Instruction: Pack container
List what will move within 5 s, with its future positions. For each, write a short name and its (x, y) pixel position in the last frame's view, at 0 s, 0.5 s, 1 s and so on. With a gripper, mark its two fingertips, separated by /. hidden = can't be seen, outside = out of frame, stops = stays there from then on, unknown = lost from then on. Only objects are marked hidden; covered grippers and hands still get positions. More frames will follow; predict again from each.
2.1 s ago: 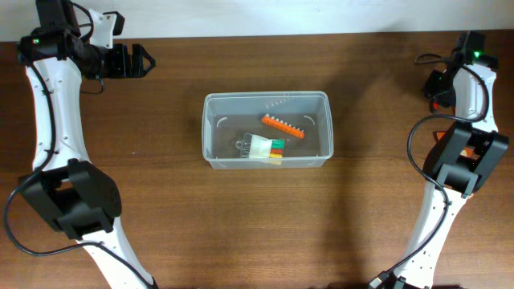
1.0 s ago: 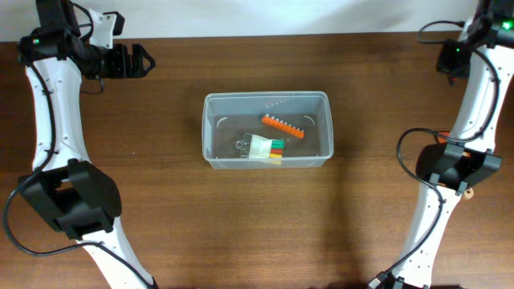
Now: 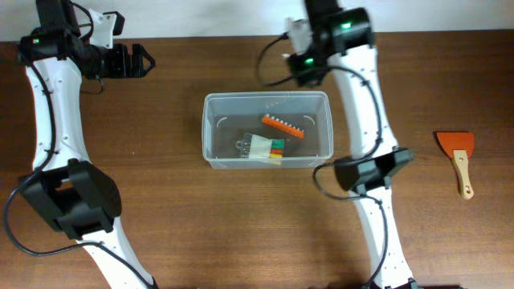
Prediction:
small red-handled pliers: (304, 71) hidden (267, 120) (266, 126) stops
robot's right gripper: (294, 76)/(295, 76) (255, 89)/(257, 87) (270, 95)/(274, 92) (276, 112)/(290, 102) (355, 85)/(400, 76) (459, 117)/(510, 126) (487, 140)/outside (456, 148)/(494, 151) (453, 152)/(490, 154) (445, 161)/(479, 167) (477, 147)/outside

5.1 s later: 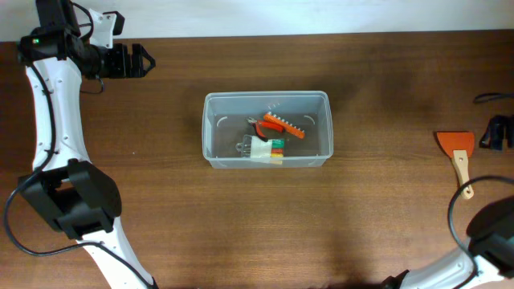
robot's right gripper: (481, 144)/outside (469, 169)/(509, 178) (450, 163)/(489, 168) (445, 162)/(482, 165) (440, 167)/(476, 170) (440, 166)/(476, 169) (440, 167)/(476, 168) (439, 168)/(475, 169) (438, 170)/(473, 171) (448, 175)/(482, 179) (446, 173)/(479, 176)

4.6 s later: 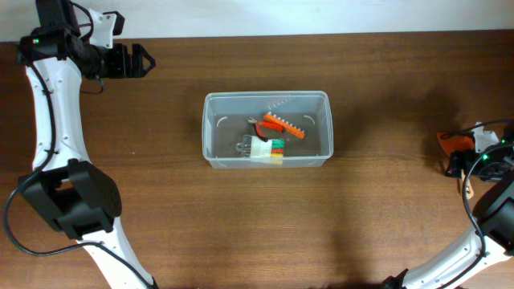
orange scraper with wooden handle: (458, 160) (458, 160) (458, 160) (458, 160) (458, 160) (457, 159) (456, 158) (455, 138) (455, 105) (436, 69) (344, 67)
robot's right gripper: (448, 174)/(481, 178) (446, 173)/(479, 176) (446, 175)/(477, 176) (446, 173)/(467, 173) (448, 173)/(466, 173) (453, 173)/(464, 173) (454, 173)/(463, 173) (458, 172)/(463, 172) (473, 147)/(479, 147) (442, 81)/(448, 79) (330, 72)/(334, 68)

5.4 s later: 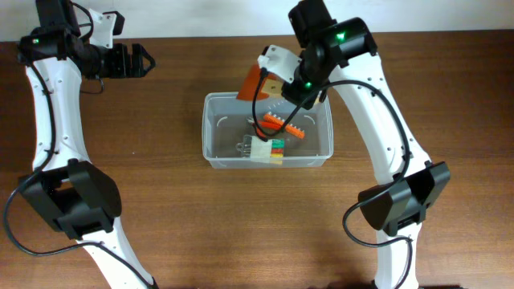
orange scraper with wooden handle: (275, 88) (271, 111) (270, 117) (271, 122) (274, 129) stops
robot's right gripper: (287, 98)/(289, 93) (285, 118)/(286, 113) (283, 122)/(284, 118) (284, 127)/(285, 123) (287, 129)/(290, 119) (289, 125)/(302, 94) (351, 65)/(396, 41) (417, 137)/(483, 128) (472, 220)/outside (459, 258)/outside (456, 258)/outside

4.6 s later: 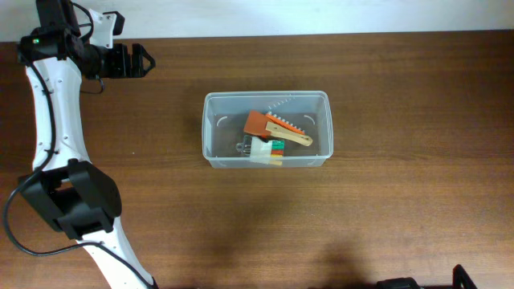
robot's left gripper: (122, 64)/(154, 62) (122, 64)/(154, 62) (122, 64)/(154, 62) (122, 64)/(154, 62) (122, 64)/(154, 62) (122, 64)/(154, 62) (122, 64)/(154, 62) (122, 64)/(154, 62) (122, 64)/(154, 62) (116, 55)/(152, 55) (155, 110)/(198, 130)
robot's right gripper: (456, 261)/outside (463, 257)/outside (437, 225)/(509, 229) (393, 174)/(451, 171) (367, 173)/(413, 167) (359, 179)/(403, 172) stops

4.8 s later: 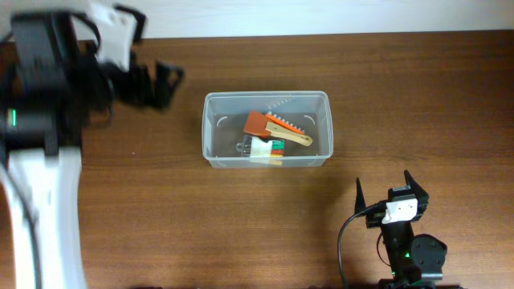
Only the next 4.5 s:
robot's left gripper: (141, 62)/(186, 78) (137, 123)/(187, 145) (114, 154)/(174, 169) (131, 159)/(183, 171) (129, 168)/(180, 177) (142, 178)/(186, 187) stops

